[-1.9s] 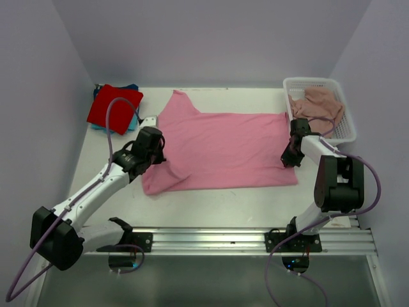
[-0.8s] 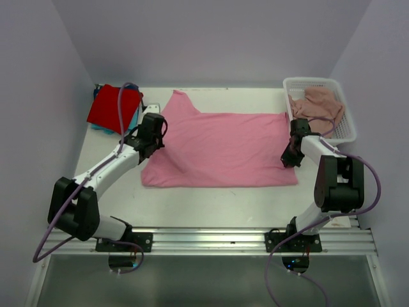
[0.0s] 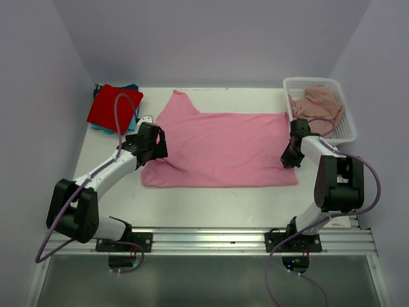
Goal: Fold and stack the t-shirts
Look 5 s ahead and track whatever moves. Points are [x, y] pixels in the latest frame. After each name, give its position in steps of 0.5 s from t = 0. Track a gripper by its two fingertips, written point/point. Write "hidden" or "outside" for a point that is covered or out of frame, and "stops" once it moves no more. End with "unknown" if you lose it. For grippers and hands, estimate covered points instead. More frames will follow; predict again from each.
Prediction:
robot's left gripper: [139, 155]/[161, 151] [151, 171]/[172, 169] [153, 180]/[173, 178] [153, 179]/[173, 177] [162, 178]/[164, 177] [164, 178]/[164, 178] [163, 181]/[163, 181] [162, 183]/[162, 183] [163, 183]/[163, 183] [164, 183]/[164, 183] [163, 176]/[163, 176]
robot's right gripper: [286, 166]/[286, 166] [286, 165]/[286, 165] [290, 166]/[290, 166] [272, 160]/[281, 164] [207, 149]/[215, 148] [185, 155]/[192, 153] [178, 154]/[183, 152] [181, 154]/[181, 154] [187, 146]/[187, 146] [187, 144]/[197, 140] [211, 146]/[222, 142]

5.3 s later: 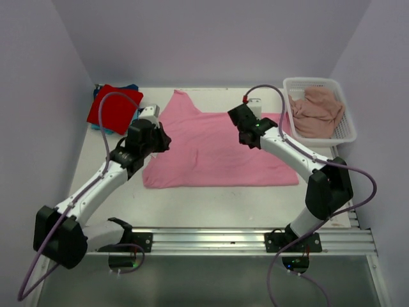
pink t-shirt: [218, 147] [218, 147] [218, 147] [218, 147] [215, 150] [211, 161] [208, 166] stops
robot's left gripper: [170, 139]/[170, 139] [172, 104]/[180, 103] [178, 142]/[178, 142] [179, 148]/[179, 148] [173, 157]/[173, 157] [169, 169]/[169, 169] [151, 135]/[169, 131] [155, 114]/[166, 112] [153, 113]/[162, 110] [161, 110]/[168, 107] [162, 110]/[162, 110]
robot's right gripper: [250, 138]/[250, 138] [254, 137]/[262, 138] [259, 141]/[259, 141] [251, 151]/[251, 151] [249, 153]/[249, 153] [241, 167]/[241, 167] [239, 169]/[242, 169] [241, 152]/[251, 152] [248, 156]/[257, 156] [251, 157]/[259, 157] [253, 157]/[260, 158]

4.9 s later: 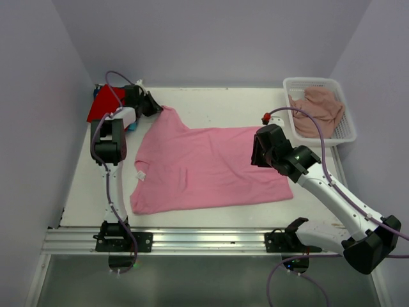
robot's left gripper: [162, 110]/[162, 110] [160, 114]/[160, 114] [157, 103]/[157, 103] [157, 113]/[157, 113] [157, 116]/[157, 116] stops
robot's right gripper: [253, 157]/[260, 158] [255, 156]/[268, 157] [263, 127]/[277, 131] [272, 127]/[278, 130] [273, 122]/[278, 124] [275, 131]/[279, 133] [274, 128]/[280, 131] [275, 128]/[280, 130] [273, 121]/[280, 124] [274, 126]/[276, 126] [278, 128]/[278, 128]

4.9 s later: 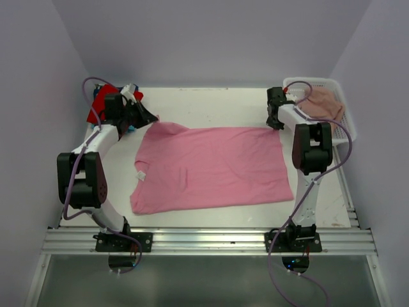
pink t-shirt: [210, 168] [212, 167] [212, 173] [213, 178] [213, 180] stops
robot's left gripper: [157, 119]/[157, 119] [148, 119]/[148, 119] [145, 144]/[145, 144] [146, 161]/[146, 161] [142, 162]/[142, 162] [141, 164]/[141, 164] [132, 172]/[151, 165] [134, 153]/[153, 147] [158, 148]/[164, 145] [163, 158]/[169, 155] [168, 158]/[173, 155]
robot's right gripper: [277, 128]/[277, 128] [285, 124]/[285, 124] [284, 153]/[284, 153] [287, 158]/[287, 158] [289, 168]/[289, 168] [290, 169]/[290, 169] [284, 170]/[294, 173] [282, 155]/[295, 159] [269, 151]/[269, 151] [267, 157]/[267, 157] [267, 159]/[267, 159]

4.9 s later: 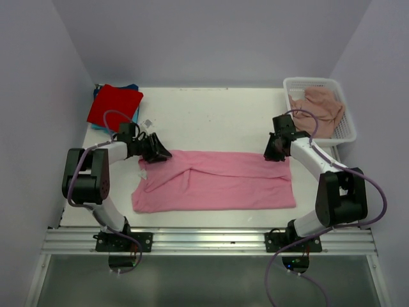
robot's left gripper: [167, 158]/[171, 155] [175, 157]/[176, 157] [175, 157]/[175, 157] [175, 180]/[175, 180] [176, 176]/[178, 175] [169, 167]/[183, 163] [169, 166]/[169, 166] [166, 181]/[166, 181] [169, 194]/[169, 194] [166, 166]/[166, 166] [162, 172]/[166, 170]
robot's right gripper: [267, 159]/[267, 159] [267, 160]/[267, 160] [267, 161]/[267, 161] [268, 160]/[268, 160] [268, 161]/[268, 161] [268, 161]/[268, 161] [269, 161]/[269, 161] [269, 162]/[269, 162] [269, 162]/[269, 162] [254, 167]/[254, 167] [198, 189]/[206, 186]

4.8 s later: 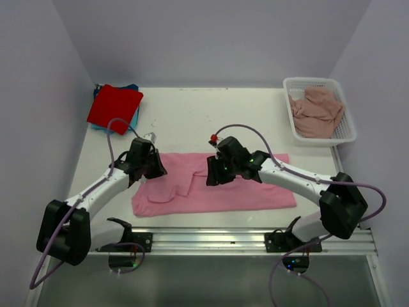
robot's left gripper: [166, 172]/[166, 172] [157, 174]/[161, 173] [155, 179]/[164, 176] [157, 178]/[164, 175] [157, 178]/[164, 175] [157, 178]/[164, 176] [158, 178]/[164, 176] [156, 178]/[164, 175] [165, 177]/[165, 177] stops
robot's right gripper: [207, 184]/[214, 182] [186, 194]/[192, 191] [185, 192]/[191, 190] [185, 195]/[190, 193] [184, 194]/[188, 193] [185, 192]/[185, 192] [191, 191]/[191, 191] [204, 185]/[225, 179] [274, 166]/[274, 166] [272, 170]/[272, 170] [268, 171]/[268, 171]

